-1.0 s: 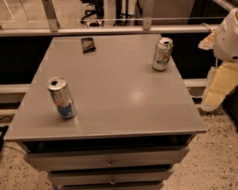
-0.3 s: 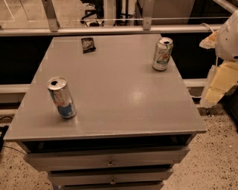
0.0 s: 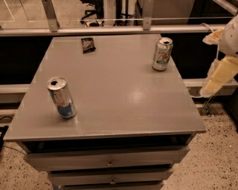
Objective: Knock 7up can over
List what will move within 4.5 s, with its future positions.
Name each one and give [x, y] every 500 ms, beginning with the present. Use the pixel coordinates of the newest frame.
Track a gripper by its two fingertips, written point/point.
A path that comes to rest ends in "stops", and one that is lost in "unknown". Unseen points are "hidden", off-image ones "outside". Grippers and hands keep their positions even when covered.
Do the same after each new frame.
white and green 7up can: [163, 54] [163, 54] [163, 54] [163, 54] [163, 54] [157, 58] [144, 69] [130, 75] [125, 73] [122, 72]
robot gripper with yellow fingers: [203, 95]/[204, 40] [195, 79]/[201, 36] [182, 74]/[190, 36] [172, 73]/[181, 39] [165, 73]/[172, 43] [160, 76]/[164, 45] [154, 80]/[149, 46] [150, 82]/[141, 46] [150, 81]/[144, 42] [155, 76]/[152, 37]

